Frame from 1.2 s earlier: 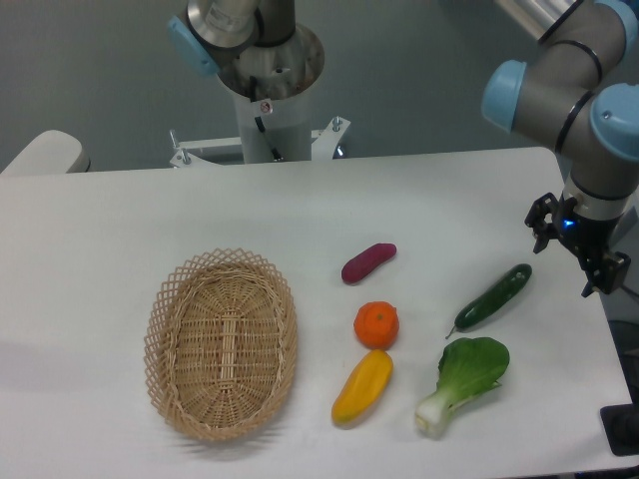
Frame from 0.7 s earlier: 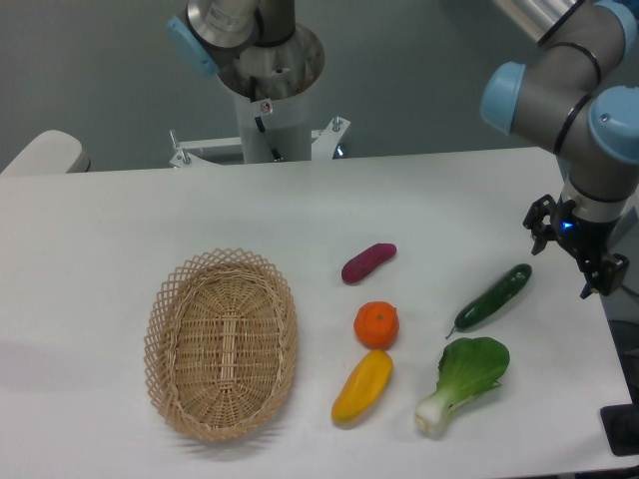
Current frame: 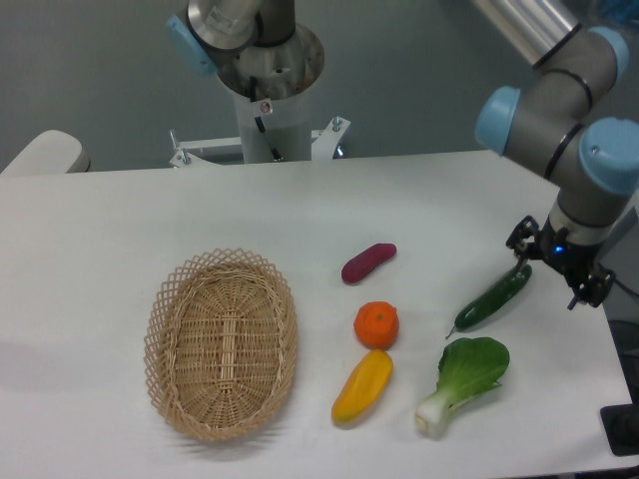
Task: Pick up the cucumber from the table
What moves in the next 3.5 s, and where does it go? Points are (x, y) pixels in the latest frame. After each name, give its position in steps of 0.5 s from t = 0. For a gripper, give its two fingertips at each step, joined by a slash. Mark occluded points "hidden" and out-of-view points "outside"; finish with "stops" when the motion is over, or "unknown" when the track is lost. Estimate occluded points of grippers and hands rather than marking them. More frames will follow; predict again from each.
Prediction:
dark green cucumber: (493, 297) (493, 297) (493, 297) (496, 299) (499, 301) (494, 302) (479, 300) (432, 292)
gripper: (571, 302)/(522, 268) (555, 309)/(510, 277) (540, 304)/(497, 272) (528, 302)/(504, 284) (520, 295)/(512, 289) (529, 285)/(523, 280) (510, 290)/(504, 284) (456, 281)/(450, 275)

